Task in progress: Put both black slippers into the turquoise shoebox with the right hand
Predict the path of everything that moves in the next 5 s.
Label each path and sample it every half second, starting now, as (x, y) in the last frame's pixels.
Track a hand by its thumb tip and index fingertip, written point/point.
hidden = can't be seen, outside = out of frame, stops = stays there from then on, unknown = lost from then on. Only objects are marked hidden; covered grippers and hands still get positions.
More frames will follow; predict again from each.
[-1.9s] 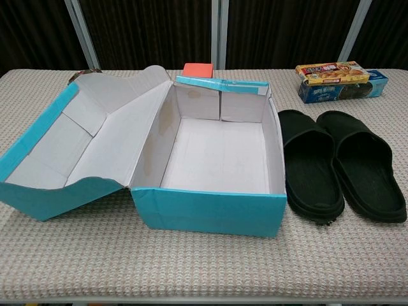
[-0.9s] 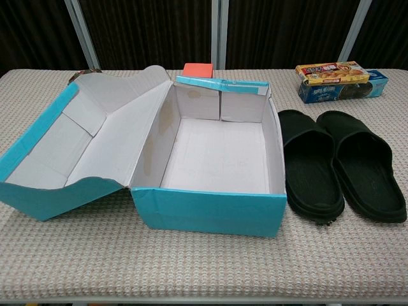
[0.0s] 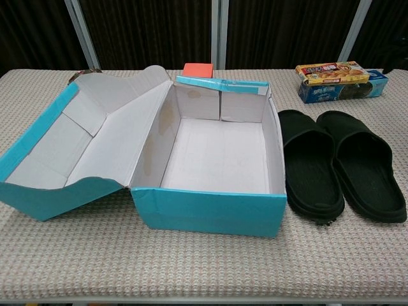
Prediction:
black slipper: (310, 164) (310, 164) (310, 164) (310, 164) (310, 164) (310, 165) (310, 168) (311, 164) (339, 129) (346, 64) (249, 56)
five-fingered robot hand: (407, 108)/(383, 73) (351, 128)/(312, 74) (331, 148)/(292, 99) (325, 145)/(285, 101) (320, 145)/(280, 104) (320, 145)/(282, 109) (323, 143)/(290, 113) (321, 139)/(291, 109) (357, 102)/(317, 69) (368, 31)/(325, 0) (278, 35)/(261, 0)

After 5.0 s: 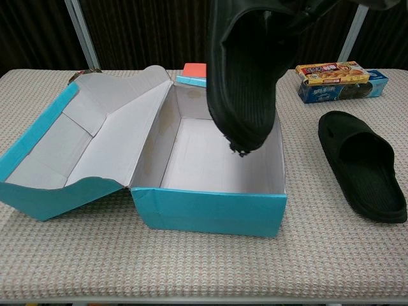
black slipper: (249, 56) (204, 76) (170, 98) (159, 118) (161, 122) (174, 121) (183, 132) (184, 141) stops
five-fingered robot hand: (278, 35)/(261, 0) (234, 62)/(224, 26) (200, 87)/(194, 51) (190, 107)/(181, 69) (189, 117)/(182, 78) (202, 125)/(190, 83) (211, 135)/(198, 89) (212, 140)/(197, 94) (212, 139)/(197, 88) (215, 133)/(202, 78) (250, 90)/(237, 24)

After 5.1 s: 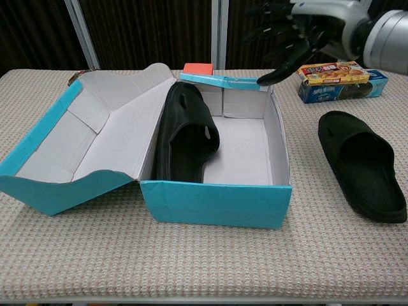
black slipper: (363, 166) (363, 166) (363, 166) (363, 166) (363, 166) (363, 166) (363, 166) (363, 166) (364, 167) (365, 168) (372, 156)
five-fingered robot hand: (258, 82)/(244, 13) (366, 58)/(349, 11) (404, 117)/(374, 80) (397, 135)/(359, 87) (384, 140)/(343, 96) (381, 145)/(333, 106) (372, 146)/(324, 108) (372, 146)/(328, 117) (374, 144)/(334, 116) (372, 141)/(337, 115) (381, 130)/(341, 101)

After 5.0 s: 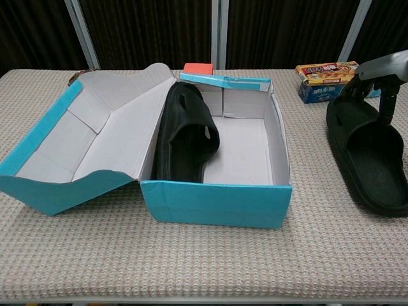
black slipper: (372, 156) (389, 107) (318, 69) (270, 82) (248, 105) (242, 119) (244, 132) (249, 140) stops
five-fingered robot hand: (381, 130)/(341, 101) (407, 74)/(370, 40) (343, 43)/(318, 7) (295, 60)/(273, 18) (268, 82)/(248, 41) (260, 98)/(237, 57) (260, 111)/(235, 72) (265, 119)/(241, 82) (263, 117)/(234, 70) (252, 80)/(226, 27) (223, 97)/(200, 47)

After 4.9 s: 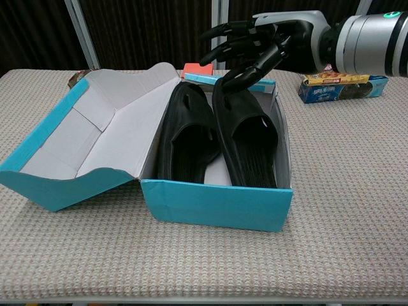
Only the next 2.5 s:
black slipper: (247, 139) (249, 150) stops
five-fingered robot hand: (223, 88)/(200, 38) (222, 126)/(201, 78) (219, 98)/(198, 41) (279, 68)/(249, 3) outside outside

